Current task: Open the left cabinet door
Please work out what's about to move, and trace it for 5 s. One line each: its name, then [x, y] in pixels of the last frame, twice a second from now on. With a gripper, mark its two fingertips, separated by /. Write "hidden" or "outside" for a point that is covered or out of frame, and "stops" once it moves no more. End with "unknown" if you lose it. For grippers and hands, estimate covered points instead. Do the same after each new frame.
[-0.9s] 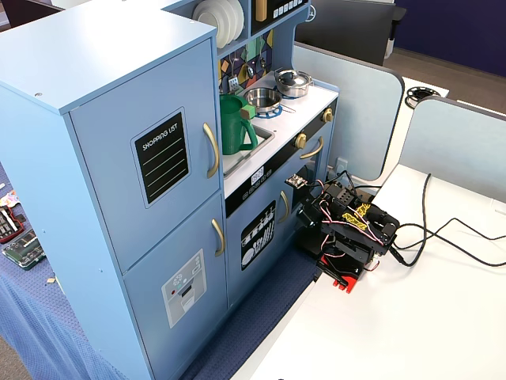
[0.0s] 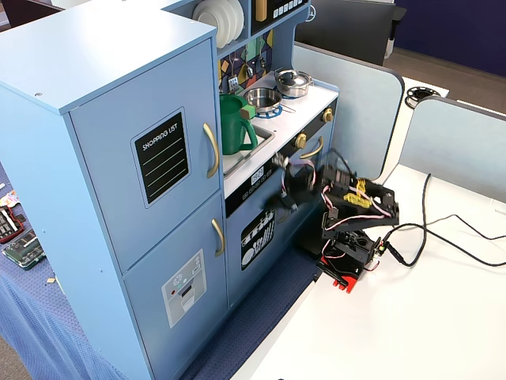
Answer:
blue cabinet door with shopping list: [157, 153] [157, 153] [157, 153] [162, 156] [167, 159] [172, 162] [179, 170] [186, 184] stops
gripper: [266, 206]/[266, 206] [228, 159]/[227, 163] [209, 160]/[209, 164] [222, 179]/[223, 184] [246, 169]/[247, 172] [239, 158]/[239, 158] [229, 184]/[230, 184] [232, 208]/[233, 208] [276, 208]/[276, 208] [304, 230]/[304, 230] [304, 227]/[304, 227]

